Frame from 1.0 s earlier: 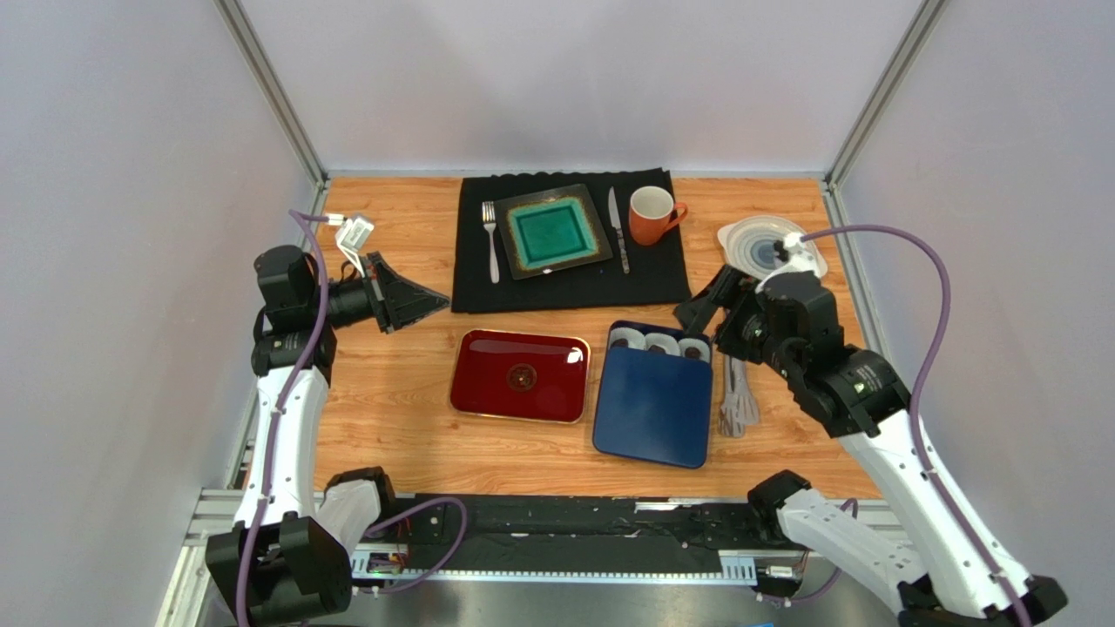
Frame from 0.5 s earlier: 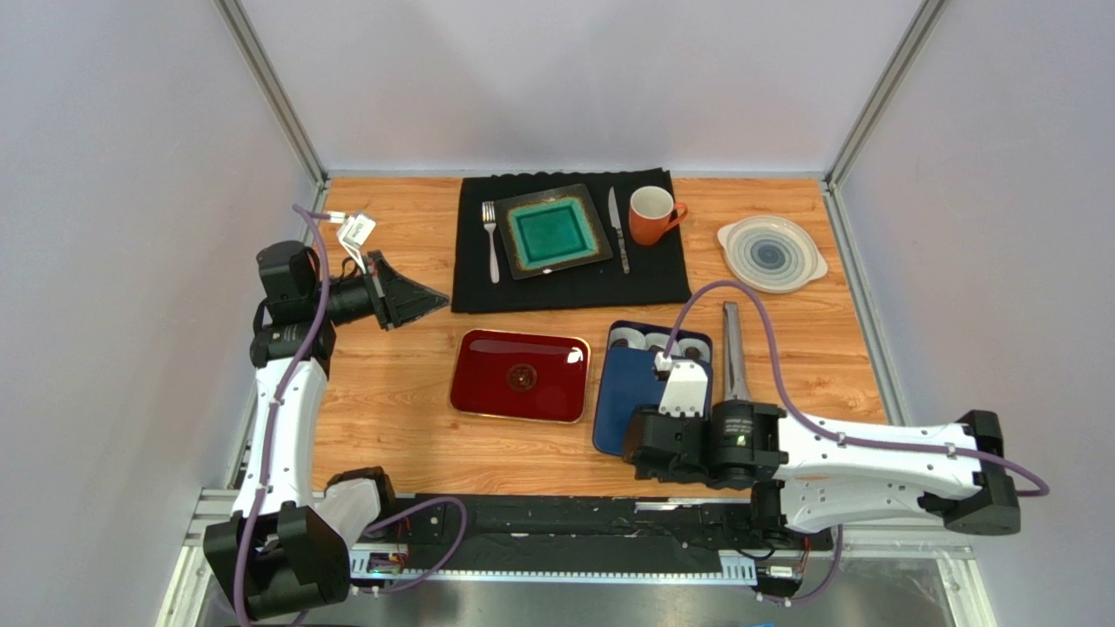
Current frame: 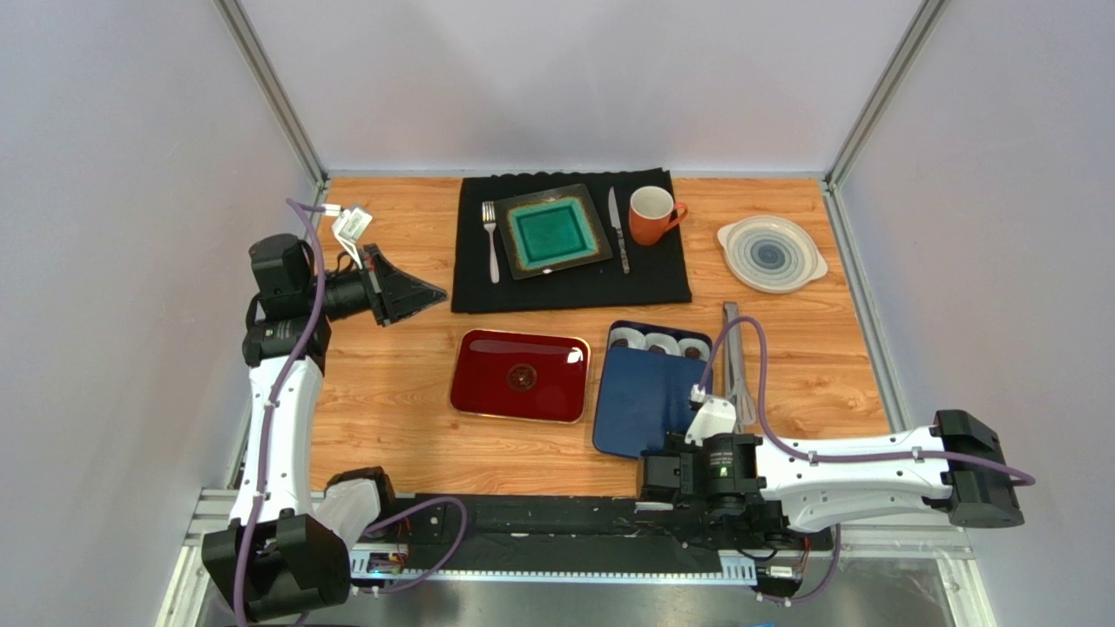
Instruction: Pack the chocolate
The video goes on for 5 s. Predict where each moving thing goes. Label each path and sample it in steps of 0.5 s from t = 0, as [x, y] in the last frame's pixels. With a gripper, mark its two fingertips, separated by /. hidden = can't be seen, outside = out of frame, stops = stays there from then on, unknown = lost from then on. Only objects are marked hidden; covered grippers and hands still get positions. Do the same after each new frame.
blue square tin lid: [653, 406] [653, 401] [656, 384] [659, 378] [659, 378] [660, 371] [660, 366] stops
robot's left gripper: [447, 293]/[447, 293] [446, 289]/[446, 289] [445, 288]/[445, 288] [444, 288]/[444, 288] [471, 279]/[471, 279] [496, 279]/[496, 279] [518, 279]/[518, 279] [599, 238]/[599, 238] [636, 278]/[636, 278] [647, 298]/[647, 298] [648, 303]/[648, 303]
robot's right gripper: [664, 482]/[692, 488] [651, 466]/[677, 475] [663, 437]/[687, 448] [666, 421]/[692, 432] [653, 440]/[676, 446] [669, 430]/[693, 438] [683, 389]/[709, 400] [681, 402]/[699, 409] [661, 428]/[679, 435] [662, 428]/[680, 435] [665, 420]/[683, 427]

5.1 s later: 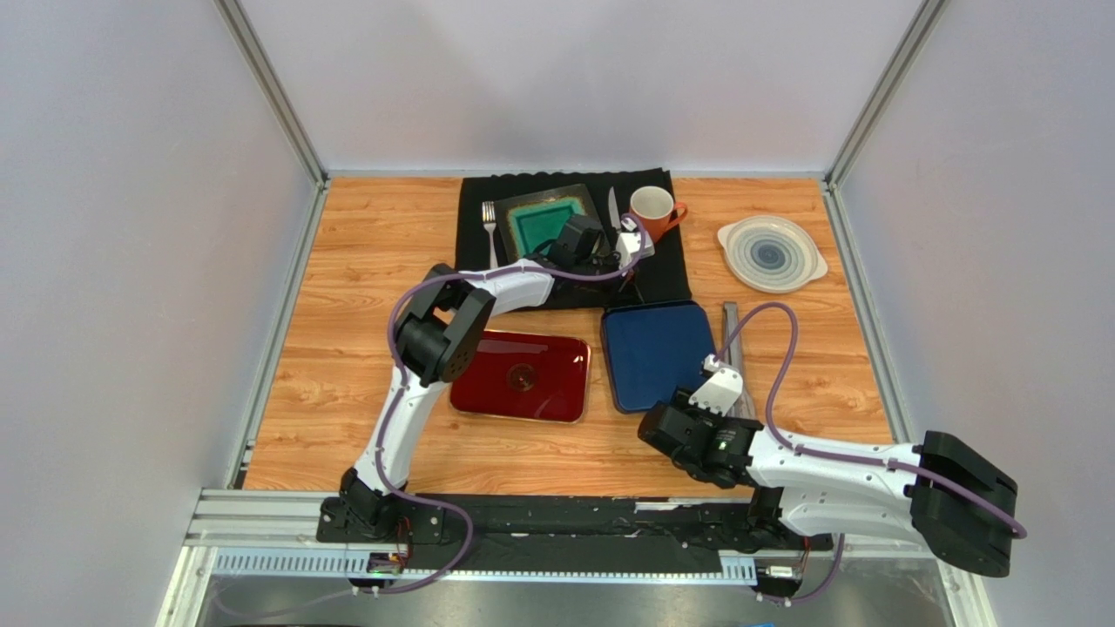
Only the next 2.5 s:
robot's left gripper: [646, 305]/[646, 305] [639, 316]/[639, 316] [622, 285]/[622, 285] [564, 236]/[581, 254] [446, 304]/[478, 316] [416, 313]/[452, 322]
robot's right gripper: [665, 418]/[683, 425] [667, 407]/[685, 413] [670, 407]/[690, 414] [662, 353]/[718, 362] [672, 315]/[733, 318] [686, 280]/[741, 289]

